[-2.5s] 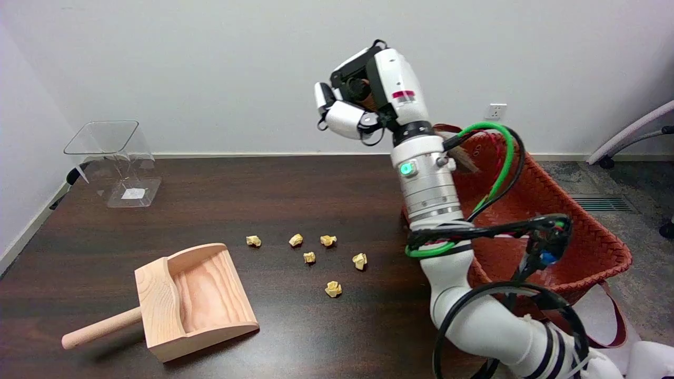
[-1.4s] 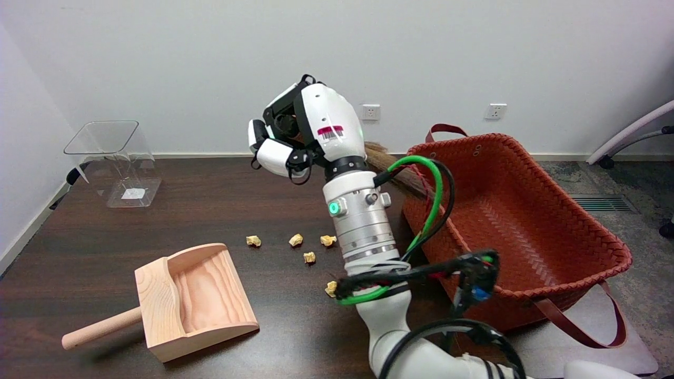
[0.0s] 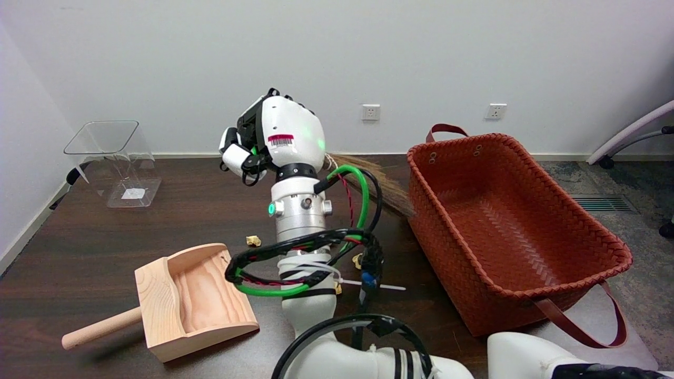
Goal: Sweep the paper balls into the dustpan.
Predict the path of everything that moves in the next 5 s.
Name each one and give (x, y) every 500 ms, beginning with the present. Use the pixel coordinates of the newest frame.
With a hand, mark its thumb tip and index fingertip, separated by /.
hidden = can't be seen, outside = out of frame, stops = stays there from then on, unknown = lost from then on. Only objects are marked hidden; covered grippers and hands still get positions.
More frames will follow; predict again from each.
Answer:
small straw hand broom: (329, 172) (337, 196) (346, 217) (357, 227) (356, 226) (330, 226) (311, 228) (286, 224) (258, 221) (244, 228) (235, 233)
yellow paper ball: hidden hidden hidden (296, 240) (296, 240) hidden hidden hidden (249, 251) hidden hidden
white five-fingered robot hand: (229, 131)/(245, 128) (246, 152)/(262, 151) (262, 172)/(279, 171) (276, 183)/(292, 180) (274, 186)/(291, 182) (251, 182)/(272, 182) (234, 178)/(257, 182) (212, 170)/(236, 176) (194, 162)/(217, 171) (192, 164)/(214, 173) (183, 163)/(205, 171)

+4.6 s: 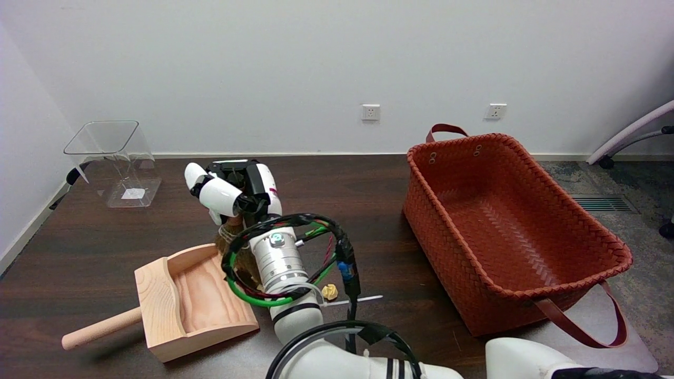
small straw hand broom: (241, 230) (233, 233) (226, 237) (218, 241) (260, 192) (314, 178) (357, 202) (357, 233) (350, 253) (341, 266) (319, 267)
white five-fingered robot hand: (192, 165)/(214, 174) (181, 163)/(203, 171) (171, 160)/(191, 168) (160, 158)/(180, 165) (177, 152)/(195, 150) (219, 148)/(236, 144) (257, 162)/(273, 159) (262, 183)/(281, 183) (270, 199)/(289, 202) (278, 210)/(294, 215) (260, 206)/(277, 213)

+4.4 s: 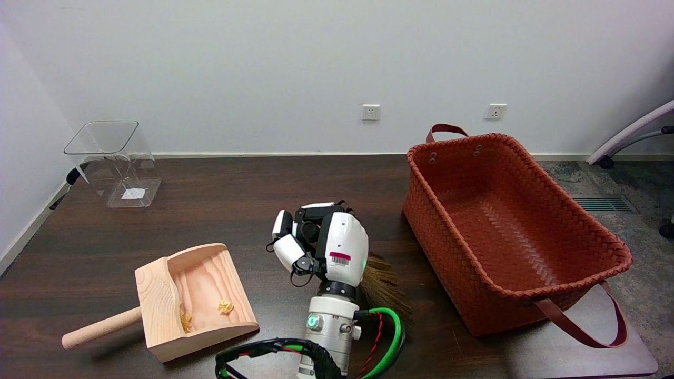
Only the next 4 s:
small straw hand broom: (348, 265) (325, 266) (302, 268) (271, 268) (229, 268) (210, 263) (198, 253) (204, 228) (240, 186)
yellow paper ball: (225, 307) (225, 307) (225, 307) (225, 307) (225, 307) hidden hidden (192, 321) (192, 321)
white five-fingered robot hand: (283, 212)/(299, 216) (265, 207)/(282, 214) (246, 203)/(264, 212) (224, 198)/(243, 209) (197, 192)/(216, 203) (173, 180)/(193, 189) (152, 166)/(173, 174) (138, 151)/(160, 156) (155, 132)/(177, 132)

